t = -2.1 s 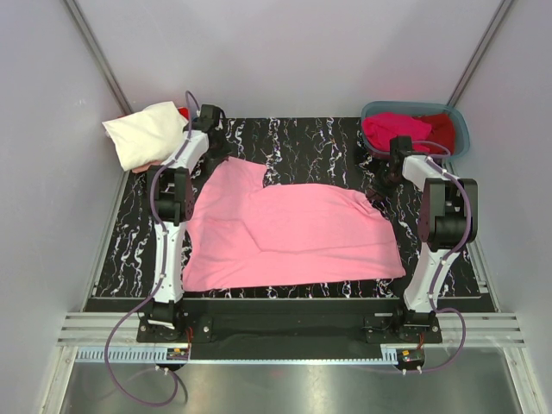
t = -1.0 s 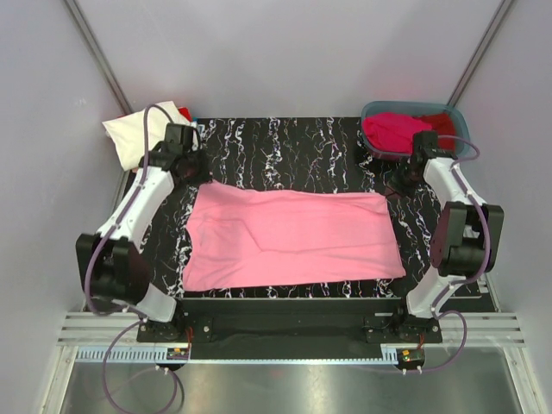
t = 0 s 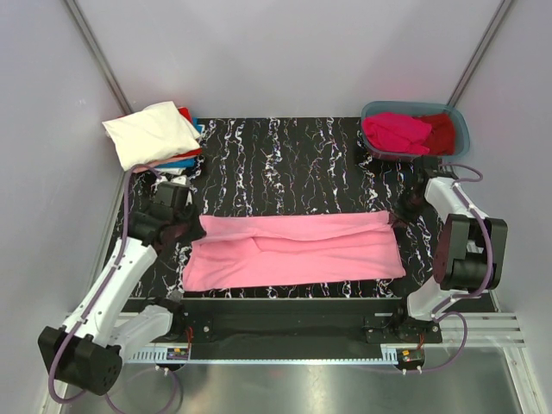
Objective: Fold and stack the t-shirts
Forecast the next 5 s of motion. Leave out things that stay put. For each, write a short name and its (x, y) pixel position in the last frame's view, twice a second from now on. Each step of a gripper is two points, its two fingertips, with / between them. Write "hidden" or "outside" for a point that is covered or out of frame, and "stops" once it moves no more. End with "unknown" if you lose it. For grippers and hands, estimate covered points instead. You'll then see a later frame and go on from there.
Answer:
pink t-shirt: (292, 250) (292, 250) (294, 249) (291, 235) (285, 231) (285, 235) (286, 233) (290, 217) (291, 204) stops
robot's left gripper: (203, 233)/(204, 233) (194, 256)/(210, 249) (212, 260)/(223, 256) (251, 186)/(258, 184) (253, 132)/(278, 126) (191, 194)/(222, 190) (180, 222)/(212, 221) (180, 222)/(211, 220) (180, 221)/(211, 220) (187, 225)/(217, 220) (229, 274)/(249, 264)
robot's right gripper: (389, 223)/(393, 226) (379, 208)/(402, 226) (345, 229)/(368, 240) (294, 286)/(320, 286) (279, 250)/(308, 246) (279, 186)/(307, 183) (273, 183)/(291, 181) (287, 153)/(302, 158) (275, 138)/(294, 145) (309, 113)/(331, 124) (337, 260)/(349, 267)

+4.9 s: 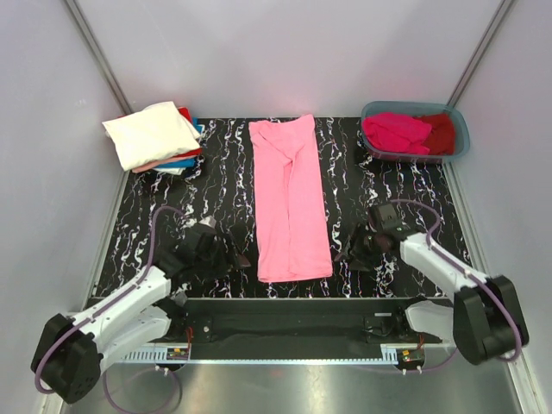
pink t-shirt: (291, 202) (291, 202) (291, 202) (291, 202) (291, 206) (290, 203) (288, 186) (288, 182) stops
robot's left gripper: (228, 272)/(248, 263) (245, 275)/(261, 266) (247, 273)/(260, 266) (259, 272)/(262, 270) (264, 275)/(264, 275) (264, 260)/(264, 260) (254, 223)/(254, 223) (258, 203)/(258, 203) (255, 202)/(255, 202) (254, 200)/(254, 200) (241, 166)/(252, 163)
robot's right gripper: (336, 258)/(348, 265) (328, 264)/(336, 270) (329, 267)/(333, 270) (330, 268)/(332, 270) (334, 270)/(334, 270) (335, 263)/(335, 263) (328, 206)/(328, 206) (328, 188)/(328, 188) (324, 186)/(324, 186) (320, 181)/(320, 181) (323, 156)/(331, 163)

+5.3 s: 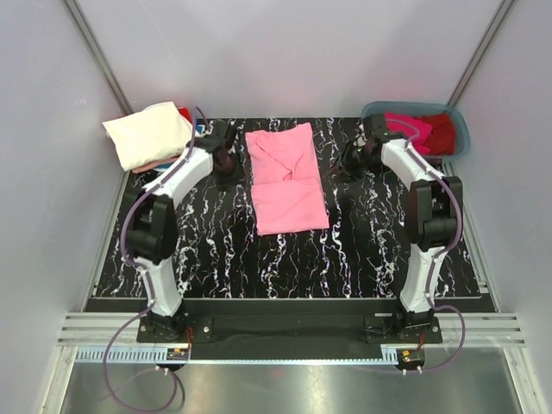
pink t-shirt: (286, 179) (286, 179) (294, 195) (296, 204) (294, 206) (294, 206) (294, 206) (294, 206) (297, 211) (300, 210) (301, 208)
robot's left gripper: (233, 190)/(245, 187) (264, 223)/(273, 220) (264, 235)/(272, 233) (248, 250)/(271, 245) (235, 277)/(256, 269) (244, 275)/(263, 267) (255, 268)/(267, 263) (264, 265)/(264, 265) (266, 271)/(266, 271) (268, 262)/(268, 262) (258, 215)/(258, 215)
robot's right gripper: (325, 177)/(331, 182) (316, 211)/(316, 211) (324, 232)/(324, 232) (330, 228)/(346, 237) (334, 250)/(347, 258) (329, 256)/(336, 261) (329, 255)/(333, 259) (331, 257)/(331, 257) (336, 263)/(336, 263) (342, 264)/(342, 264) (339, 216)/(339, 216)

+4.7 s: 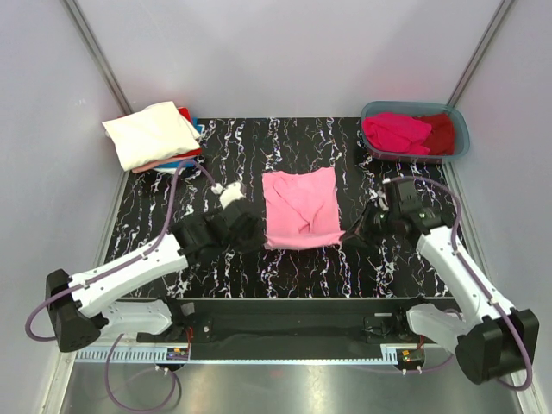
pink t-shirt: (301, 210) (301, 206) (304, 189) (304, 187) (305, 187) (305, 187) (293, 183) (240, 161) (196, 133) (179, 117) (173, 123)
robot's left gripper: (264, 238)/(264, 238) (260, 205)/(260, 205) (255, 165)/(271, 158) (243, 183)/(263, 172) (254, 192)/(270, 181) (274, 184)/(276, 182) (262, 173)/(262, 173) (219, 135)/(219, 135) (187, 107)/(188, 106) (161, 90)/(162, 89) (145, 100)/(146, 98)
robot's right gripper: (342, 240)/(342, 240) (338, 204)/(338, 204) (321, 135)/(335, 149) (326, 158)/(344, 175) (299, 275)/(318, 280) (297, 252)/(315, 257) stops

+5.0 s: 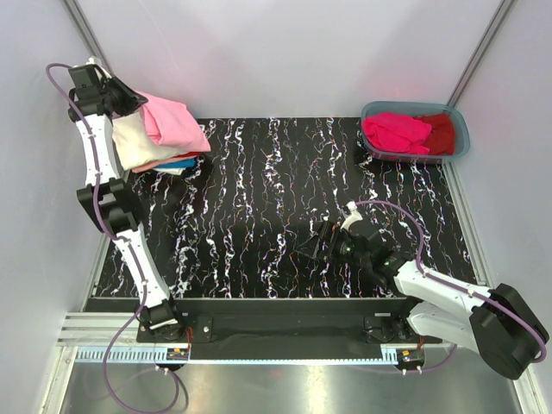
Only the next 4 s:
pink t-shirt: (172, 123) (161, 126) (156, 131) (157, 136) stops
robot's left gripper: (144, 100)/(145, 99) (120, 105)/(121, 104) (113, 119)/(118, 116) (99, 143)/(120, 128) (84, 156)/(104, 135) (88, 182)/(107, 156) (137, 190)/(163, 170) (193, 224)/(223, 220) (183, 223)/(214, 223)

